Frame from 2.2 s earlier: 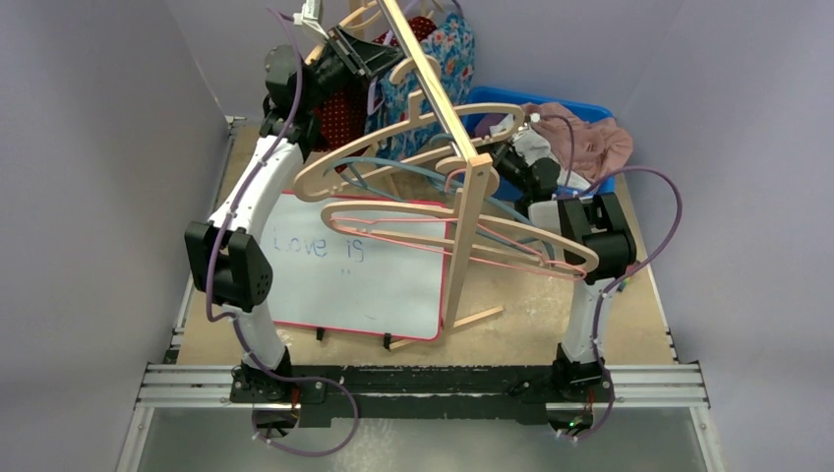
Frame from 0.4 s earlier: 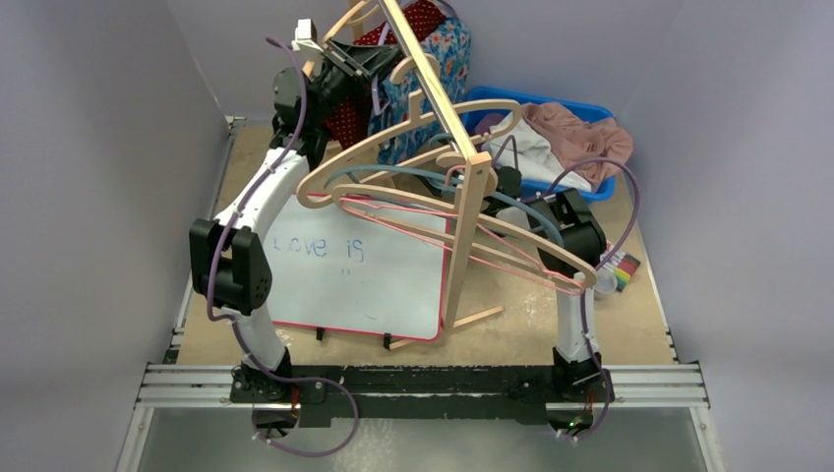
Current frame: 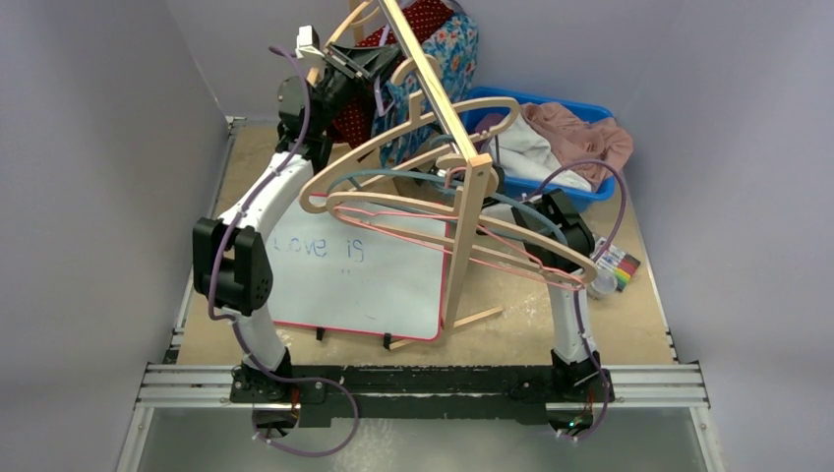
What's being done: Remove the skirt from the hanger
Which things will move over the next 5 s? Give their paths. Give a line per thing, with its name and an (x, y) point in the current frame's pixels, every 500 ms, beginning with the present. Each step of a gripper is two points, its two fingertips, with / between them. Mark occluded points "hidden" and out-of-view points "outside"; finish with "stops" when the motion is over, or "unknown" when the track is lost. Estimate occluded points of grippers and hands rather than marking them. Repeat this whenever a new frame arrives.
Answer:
blue floral skirt: (425, 87) (421, 91) (422, 94) (480, 100) (533, 106) (586, 108) (601, 108) (560, 130) (538, 143) stops
lavender plastic hanger: (394, 55) (390, 59) (384, 63) (381, 67) (375, 73) (369, 80) (364, 86) (363, 97) (361, 108) (359, 117) (355, 124)
red polka-dot garment: (379, 70) (373, 76) (362, 81) (364, 86) (362, 94) (358, 100) (350, 101) (352, 101) (354, 100) (355, 98) (358, 93)
blue-grey plastic hanger: (447, 200) (448, 201) (453, 202) (445, 201) (441, 200) (437, 201) (434, 205) (424, 213) (419, 220) (425, 224) (428, 225)
wooden hanger: (463, 231) (465, 232) (465, 231) (461, 231) (457, 231) (454, 231) (450, 234) (447, 237) stops
pink wire hanger: (459, 240) (461, 240) (461, 239) (458, 239) (456, 240) (453, 242) (450, 245) (448, 247) stops
robot's left gripper: (397, 50)/(397, 48) (396, 58)/(396, 56) (389, 64)/(390, 63) (387, 70)/(388, 68) (377, 77)/(378, 76) (371, 88)/(372, 87) (367, 100)/(368, 99) (361, 116)/(363, 115) (361, 123)/(362, 123) (359, 134)/(361, 133) (356, 143)/(357, 143)
robot's right gripper: (397, 154)/(419, 122) (421, 144)/(421, 144) (481, 146)/(481, 146) (564, 136)/(564, 136) (632, 63)/(632, 63) outside outside (576, 71)/(576, 71) (552, 113)/(578, 119) (566, 109)/(608, 115) (519, 160)/(544, 162)

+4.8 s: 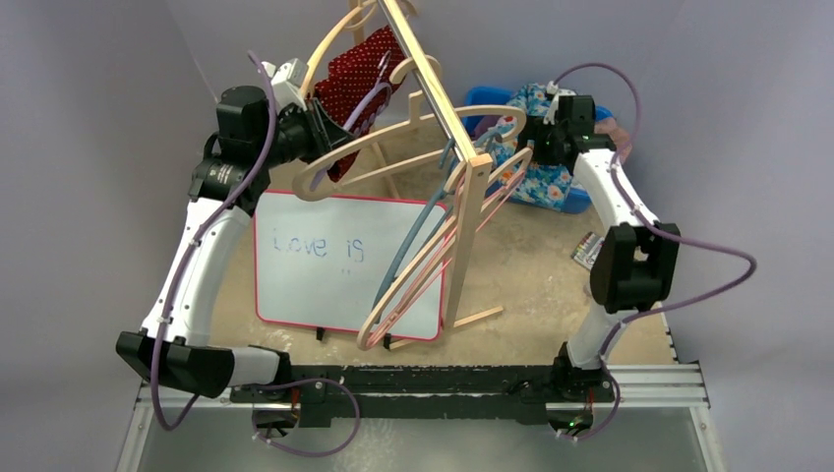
blue floral skirt: (538, 143) (538, 143) (538, 143) (528, 135) (563, 88) (550, 106) (535, 126) (525, 140) (525, 141) (528, 139) (532, 132)
lavender plastic hanger: (357, 121) (352, 127) (348, 141) (349, 136) (350, 138) (349, 140) (346, 142) (345, 144) (345, 146) (348, 146) (358, 141)
red polka-dot garment: (356, 96) (362, 88) (364, 86) (365, 85) (367, 85) (365, 85) (363, 86) (362, 86) (361, 86) (363, 86) (372, 85)
blue-grey plastic hanger: (430, 224) (425, 225) (422, 224) (420, 223) (420, 219) (422, 217) (424, 214) (425, 212) stops
robot's left gripper: (357, 140)/(358, 140) (354, 145)/(355, 145) (351, 157)/(352, 156) (349, 154)/(351, 154) (351, 155)/(352, 155) (350, 157)/(351, 157) (349, 157)/(350, 157) (348, 160)/(349, 160) (348, 161)/(349, 161) (349, 161)/(350, 162) (357, 164)/(358, 164)
robot's right gripper: (518, 156)/(551, 158) (535, 151)/(535, 151) (529, 121)/(529, 121) (532, 76)/(532, 76) outside (536, 18)/(536, 18) (553, 61)/(553, 61) (537, 131)/(547, 129) (547, 119)/(580, 119) (506, 162)/(513, 162) (505, 161)/(521, 162)

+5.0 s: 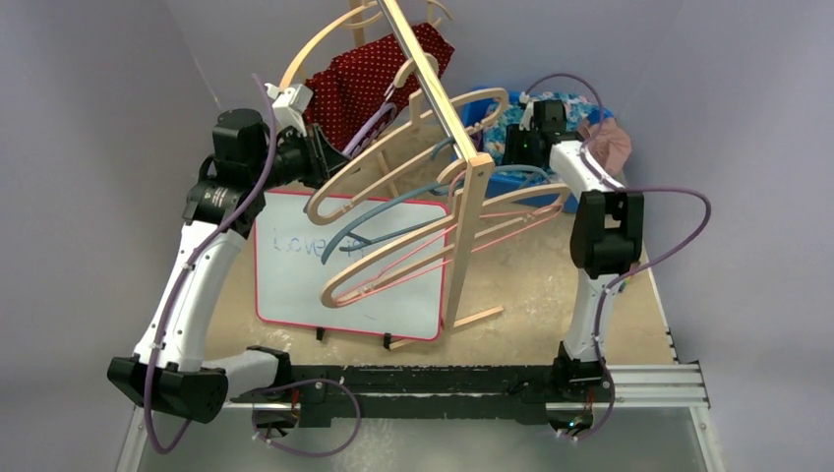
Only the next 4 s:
lavender plastic hanger: (357, 142) (376, 123) (387, 95) (385, 94) (375, 106) (365, 112) (358, 104) (401, 108) (387, 102)
wooden hanger with polka-dot garment: (360, 31) (361, 31) (363, 30) (364, 30) (364, 29) (364, 29) (356, 30) (356, 39) (345, 42)
blue-grey plastic hanger: (429, 209) (424, 214) (419, 219) (419, 224) (422, 226) (421, 225) (418, 223) stops
robot's left gripper: (356, 164)/(358, 165) (372, 145)/(373, 145) (380, 104)/(381, 104) (372, 116)/(373, 116) (364, 129)/(365, 129) (361, 140)/(362, 140) (343, 137)/(349, 138) (282, 124)/(313, 124) (128, 110)/(177, 100)
robot's right gripper: (505, 163)/(520, 163) (529, 125)/(566, 125) (544, 126)/(585, 125) (550, 120)/(592, 119) (556, 114)/(601, 112) (586, 88)/(641, 85) (593, 99)/(651, 90) (600, 126)/(661, 112) (624, 176)/(695, 162)

